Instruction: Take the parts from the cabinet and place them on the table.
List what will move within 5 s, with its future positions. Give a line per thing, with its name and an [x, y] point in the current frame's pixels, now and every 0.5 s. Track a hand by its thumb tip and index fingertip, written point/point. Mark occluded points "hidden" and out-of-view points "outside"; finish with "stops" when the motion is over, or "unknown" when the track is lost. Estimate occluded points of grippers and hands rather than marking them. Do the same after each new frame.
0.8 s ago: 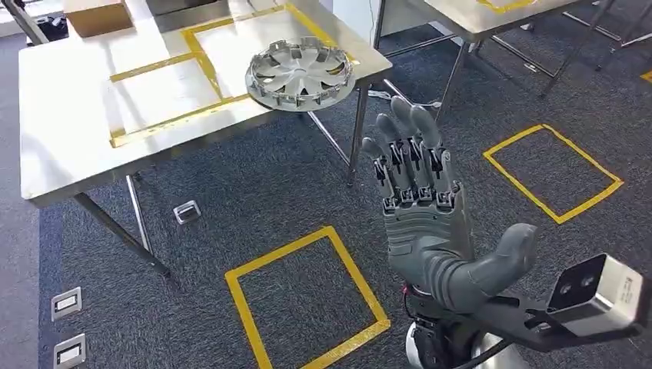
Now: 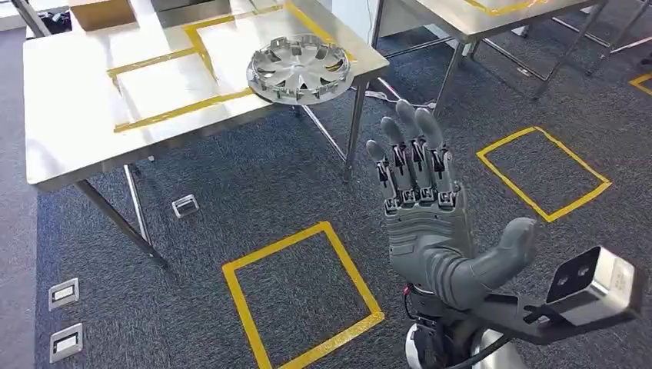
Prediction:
gray five-fingered robot hand: [530, 223]/[421, 110] [529, 217]/[428, 110] [541, 218]/[449, 116] [427, 193]/[409, 186] outside outside outside outside outside outside outside

